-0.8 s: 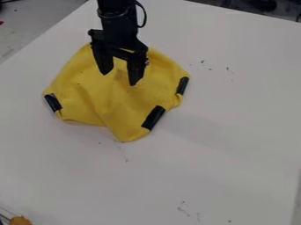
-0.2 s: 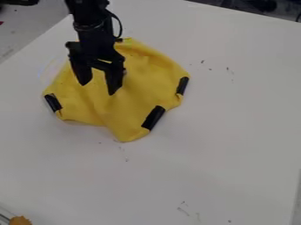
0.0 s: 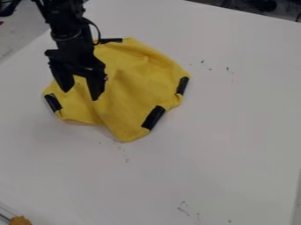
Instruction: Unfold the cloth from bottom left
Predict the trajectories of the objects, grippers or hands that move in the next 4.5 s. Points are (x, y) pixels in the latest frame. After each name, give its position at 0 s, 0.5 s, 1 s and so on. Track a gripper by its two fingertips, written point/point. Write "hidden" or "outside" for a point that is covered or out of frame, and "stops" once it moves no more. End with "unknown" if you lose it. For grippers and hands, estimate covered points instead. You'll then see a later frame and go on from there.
yellow cloth with black tape: (119, 88) (119, 88) (119, 88) (120, 88) (119, 89) (115, 94) (97, 104) (83, 114) (75, 121) (73, 124)
black robot gripper: (66, 92)/(95, 100) (42, 98)/(71, 106) (32, 102)/(60, 109) (44, 102)/(66, 107) (51, 108)/(62, 109) (48, 104)/(53, 104) (16, 114)/(21, 114) (3, 135)/(4, 136) (0, 146)/(0, 147) (0, 141)/(0, 149)

